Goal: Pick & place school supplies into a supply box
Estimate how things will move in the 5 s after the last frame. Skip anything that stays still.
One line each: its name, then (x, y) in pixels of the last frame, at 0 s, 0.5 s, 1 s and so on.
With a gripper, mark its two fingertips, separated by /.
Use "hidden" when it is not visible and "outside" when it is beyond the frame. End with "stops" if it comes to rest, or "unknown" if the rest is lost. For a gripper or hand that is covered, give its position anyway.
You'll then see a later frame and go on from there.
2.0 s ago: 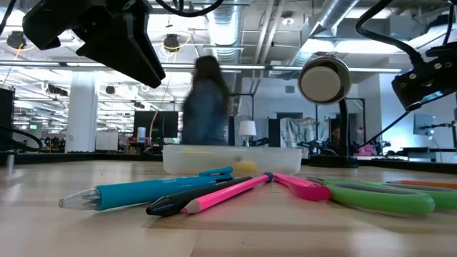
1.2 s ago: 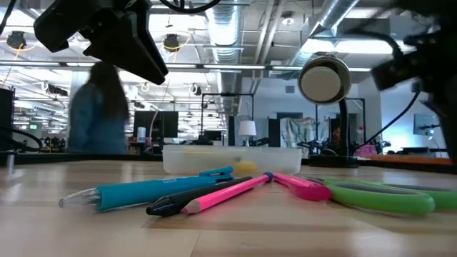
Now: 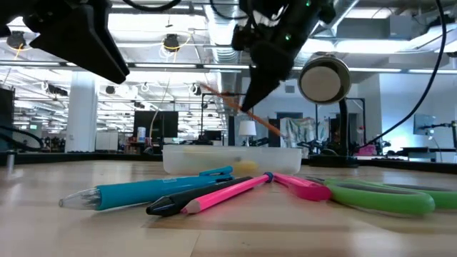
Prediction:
orange-handled scissors: (240, 109) (234, 132) (228, 155) stops
teal pen: (148, 191) (148, 191) (148, 191) (148, 191) (148, 191) (148, 191) (141, 186) (135, 182) (129, 177) (165, 128) (197, 109)
black pen: (199, 196) (199, 196) (199, 196) (199, 196) (199, 196) (199, 196) (208, 197) (218, 198) (227, 199) stops
pink pencil: (227, 193) (227, 193) (227, 193) (227, 193) (227, 193) (227, 193) (244, 195) (260, 197) (276, 198) stops
translucent plastic box: (232, 160) (237, 160) (242, 160) stops
robot's left gripper: (127, 75)/(122, 81) (125, 74)/(121, 80) (125, 74)/(122, 80) (139, 67)/(137, 68) (176, 97)/(173, 98) (198, 141)/(196, 142) (197, 187)/(195, 196) (170, 203)/(169, 208) (146, 188)/(144, 190) (176, 113)/(176, 114) (223, 112)/(224, 112)
robot's right gripper: (243, 108)/(243, 108) (246, 149)/(245, 148) (246, 128)/(246, 126) (278, 58)/(277, 59) (340, 49)/(338, 48) (369, 69)/(366, 66) (369, 79)/(368, 76) (367, 76)/(367, 73) (371, 99)/(370, 94) (373, 117)/(372, 112) (372, 121)/(372, 116)

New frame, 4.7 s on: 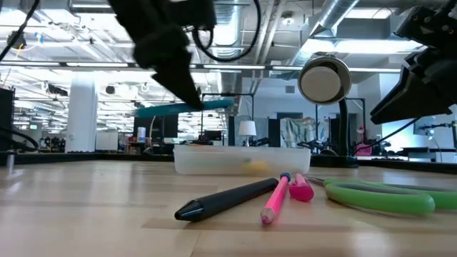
teal pen: (179, 109) (208, 110) (226, 113) (227, 118) hidden hidden hidden hidden hidden hidden hidden
green-handled scissors: (386, 195) (386, 195) (386, 195) (386, 195) (386, 195) (386, 195) (386, 195) (391, 195) (405, 197) (419, 198) (448, 191)
robot's left gripper: (200, 109)/(201, 110) (232, 111)/(233, 111) (240, 110)/(240, 110) (240, 125)/(240, 126) (244, 135)/(244, 136) (244, 130)/(245, 133) (221, 79)/(217, 80) (180, 58)/(174, 60) (164, 47)/(160, 49) stops
robot's right gripper: (373, 121)/(372, 116) (372, 121)/(372, 116) (372, 121)/(371, 116) (372, 121)/(371, 116) (372, 121)/(371, 116) (369, 120)/(369, 116) (334, 120)/(331, 119) (357, 127)/(348, 131) (375, 165)/(356, 165) (397, 195)/(375, 191) (449, 166)/(424, 165)

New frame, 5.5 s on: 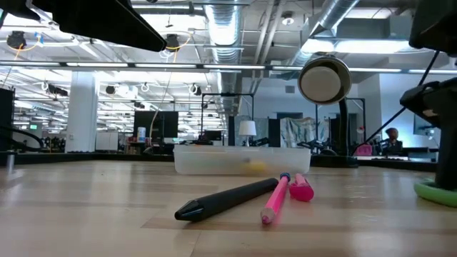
green-handled scissors: (450, 193) (453, 191) hidden (456, 187) (456, 187) (456, 187) (456, 187) (455, 187) (448, 187) (442, 189) (441, 190)
robot's left gripper: (165, 45)/(162, 47) (166, 45)/(163, 47) (172, 51)/(171, 53) (172, 52)/(170, 55) (171, 54)/(169, 56) (169, 57)/(166, 60) stops
robot's right gripper: outside/(447, 184) outside outside outside outside outside outside outside outside outside outside

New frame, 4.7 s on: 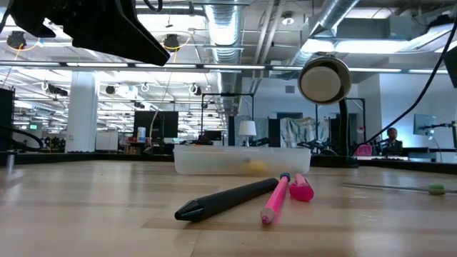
green-handled scissors: (440, 190) (441, 190) (442, 189) (436, 184) (413, 163) (368, 138) (305, 126) (263, 124) (254, 136) (249, 146) (251, 151)
robot's left gripper: (168, 58)/(166, 62) (168, 58)/(166, 61) (168, 58)/(166, 61) (168, 58)/(166, 61) (169, 56)/(167, 60) (165, 59)/(162, 63) (151, 70)/(148, 75) (147, 68)/(145, 72) (145, 70)/(143, 74) stops
robot's right gripper: outside outside outside outside outside (400, 146)/(394, 142) (326, 124)/(323, 122) (274, 127)/(271, 126) (279, 145)/(276, 144) (280, 149)/(277, 147) (286, 150)/(283, 149)

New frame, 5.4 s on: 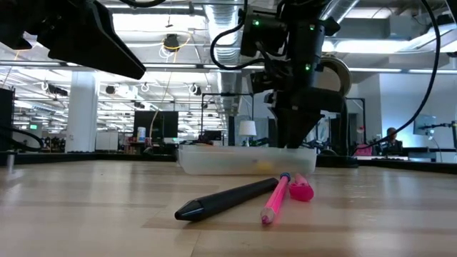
black pen: (227, 199) (227, 199) (227, 199) (227, 199) (227, 199) (227, 199) (227, 199) (227, 199) (225, 199) (213, 198) (164, 193)
robot's left gripper: (144, 71)/(142, 75) (142, 75)/(139, 78) (170, 99)/(161, 105) (223, 96)/(214, 95) (254, 80)/(246, 74) (283, 136)/(274, 145) (271, 167)/(258, 180) (276, 163)/(263, 175) (260, 182)/(244, 197) (233, 203)/(215, 217) (182, 172)/(158, 181)
robot's right gripper: (289, 151)/(281, 147) (282, 99)/(273, 98) (312, 55)/(297, 59) (360, 69)/(344, 65) (390, 64)/(381, 56) (381, 62)/(374, 54) stops

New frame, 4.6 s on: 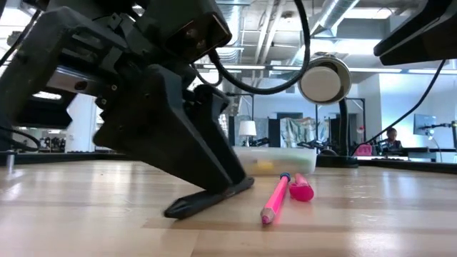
black pen: (210, 198) (152, 192) (172, 193) (174, 193) (176, 193) (127, 193) (95, 192) (96, 192) (108, 193) (108, 191) (114, 184)
robot's left gripper: (225, 199)/(206, 213) (178, 167)/(154, 175) (165, 173)/(144, 179) (238, 156)/(225, 159) (208, 206)/(190, 215) (162, 197)/(133, 208) (147, 178)/(116, 188) (128, 168)/(117, 175) (149, 169)/(140, 174) (132, 184)/(120, 193) (120, 184)/(102, 195)

